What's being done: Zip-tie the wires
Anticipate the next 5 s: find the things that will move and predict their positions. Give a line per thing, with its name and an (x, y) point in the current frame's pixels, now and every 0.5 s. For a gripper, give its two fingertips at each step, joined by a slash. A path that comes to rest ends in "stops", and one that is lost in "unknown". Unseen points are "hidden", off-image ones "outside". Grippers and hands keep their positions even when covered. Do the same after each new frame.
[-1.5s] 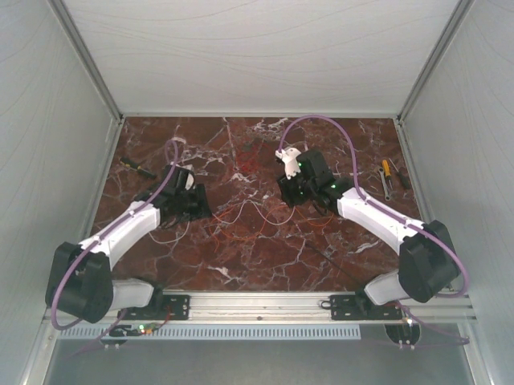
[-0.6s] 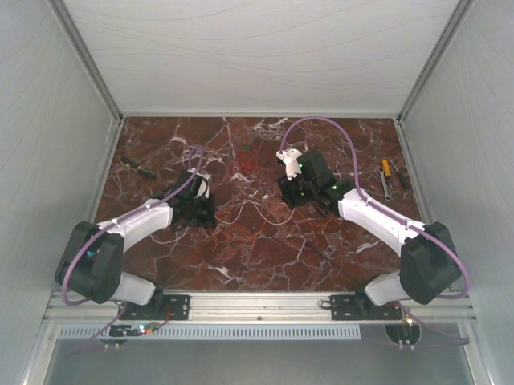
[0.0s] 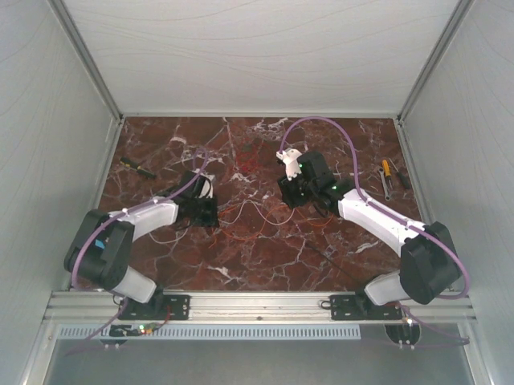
orange wire: (265, 222) (258, 217) (252, 211) (252, 212) (257, 217) stops
robot's left gripper: (213, 226)/(219, 226) (214, 218)/(214, 218) (166, 199)/(166, 199) (153, 220)/(153, 220) (146, 242)/(162, 221) (146, 214)/(161, 189) (176, 170)/(195, 153) (216, 152)/(227, 139) (229, 138)/(234, 131) (235, 140)/(236, 138) (235, 137)/(235, 137)
robot's right gripper: (284, 199)/(291, 194) (285, 201)/(292, 196) (285, 201)/(292, 196) (285, 202)/(292, 196) (285, 202)/(292, 197) (284, 201)/(291, 196) (279, 185)/(292, 179) (297, 177)/(314, 175) (313, 181)/(331, 182) (322, 181)/(341, 183) (321, 181)/(340, 183)

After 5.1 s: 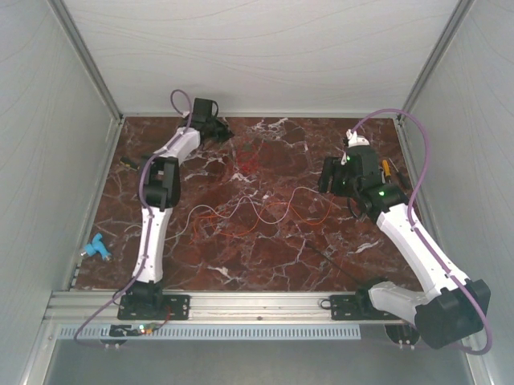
loose red wire: (247, 159) (247, 159) (247, 159) (247, 159) (247, 158) (243, 135) (235, 96) (236, 89) (240, 92) (238, 84) (235, 71)
tangle of red and dark wires: (248, 156) (248, 156) (248, 156) (248, 156) (248, 156) (243, 140) (235, 111) (236, 111) (240, 119) (236, 116) (233, 112)
robot's left gripper: (234, 133)/(234, 133) (233, 137)/(233, 137) (232, 132)/(232, 132) (227, 133)/(231, 128) (231, 141)/(231, 141) (229, 125)/(229, 125) (227, 70)/(227, 70) (232, 53)/(232, 53) (238, 63)/(238, 63) (239, 55)/(239, 55) (239, 24)/(239, 24)
robot's right gripper: (321, 182)/(340, 183) (320, 185)/(339, 187) (320, 185)/(338, 187) (319, 187)/(337, 188) (319, 188)/(337, 190) (318, 189)/(336, 190) (314, 185)/(332, 186) (304, 174)/(321, 172) (259, 126)/(271, 119) (236, 88)/(248, 82) (226, 96)/(234, 93)

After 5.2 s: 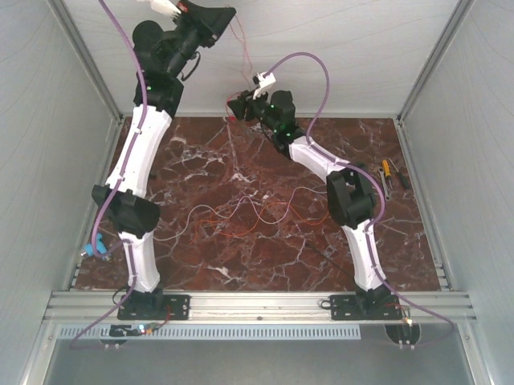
loose red wire: (239, 61) (223, 42) (212, 30) (214, 39) (220, 50) (238, 50) (244, 47) (240, 49) (242, 45) (247, 54) (253, 70)
tangle of red and dark wires: (239, 115) (239, 127) (239, 144) (239, 148) stops
robot's left gripper: (233, 8)/(233, 8) outside outside outside outside outside outside outside outside outside (206, 2)/(206, 2)
robot's right gripper: (229, 101)/(236, 98) (236, 116)/(243, 113) (242, 132)/(250, 129) (246, 130)/(255, 127) (254, 131)/(266, 122) (235, 132)/(246, 120) (233, 120)/(244, 107) (230, 105)/(242, 92) (221, 106)/(231, 90) (224, 87)/(224, 87) (249, 109)/(249, 109)

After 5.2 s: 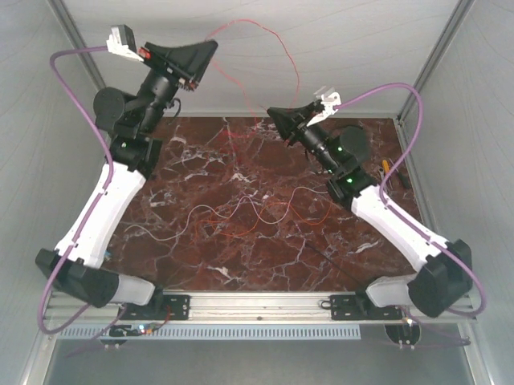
loose red wire: (255, 76) (254, 126) (247, 162) (238, 184) (238, 199) (245, 215) (252, 226) (258, 233) stops
robot's left gripper: (214, 41)/(214, 41) (230, 119)/(230, 119) (223, 159)/(223, 159) (207, 175)/(207, 175) (206, 190)/(206, 190) (212, 198)/(212, 198) (219, 206)/(219, 207) (220, 212)/(224, 214) (216, 210)/(234, 218) (219, 209)/(236, 215) (240, 236)/(254, 245)
robot's right gripper: (268, 110)/(268, 110) (293, 141)/(293, 141) (303, 169)/(303, 169) (299, 189)/(299, 189) (299, 197)/(299, 197) (314, 207)/(314, 207) (325, 212)/(325, 212) (325, 217)/(325, 217) (322, 220)/(322, 220) (316, 222)/(333, 216) (320, 210)/(348, 206)

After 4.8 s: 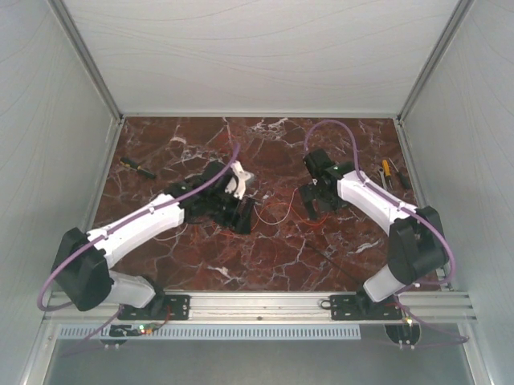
robot's left gripper: (235, 223)/(250, 231) (237, 254)/(250, 260) (248, 256)/(255, 258) (252, 255)/(252, 255) (226, 243)/(226, 243) (215, 236)/(215, 236) (215, 237)/(215, 237) (216, 239)/(216, 239) (214, 241)/(214, 241) (209, 239)/(209, 239) (180, 227)/(180, 227)
robot's right gripper: (318, 217)/(344, 208) (317, 204)/(345, 205) (310, 206)/(337, 209) (312, 208)/(339, 211) (313, 211)/(340, 214) (310, 212)/(336, 218) (302, 226)/(318, 240) (289, 230)/(296, 240) (293, 235)/(294, 237) (304, 229)/(304, 229) (328, 230)/(328, 230)

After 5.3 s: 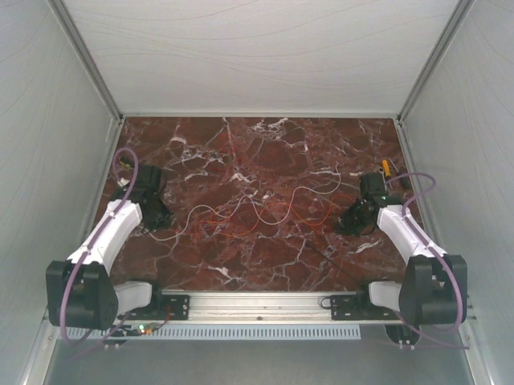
tangle of red and dark wires: (239, 149) (239, 149) (239, 149) (239, 149) (239, 149) (239, 149) (239, 149) (239, 145) (237, 135) (227, 119) (216, 120)
robot's left gripper: (167, 227)/(167, 227) (170, 239)/(170, 239) (162, 243)/(179, 224) (143, 222)/(164, 201) (175, 177)/(196, 161) (209, 146)/(217, 125) (221, 135)/(222, 119) (227, 136)/(227, 136) (229, 110)/(229, 110) (218, 70)/(218, 70) (223, 91)/(223, 91)
robot's right gripper: (334, 231)/(334, 231) (330, 236)/(331, 237) (327, 230)/(335, 238) (333, 208)/(354, 226) (327, 195)/(349, 209) (327, 192)/(350, 205) (333, 192)/(357, 206) (340, 190)/(364, 204) (341, 190)/(365, 203) (337, 180)/(361, 192) (289, 148)/(308, 147)

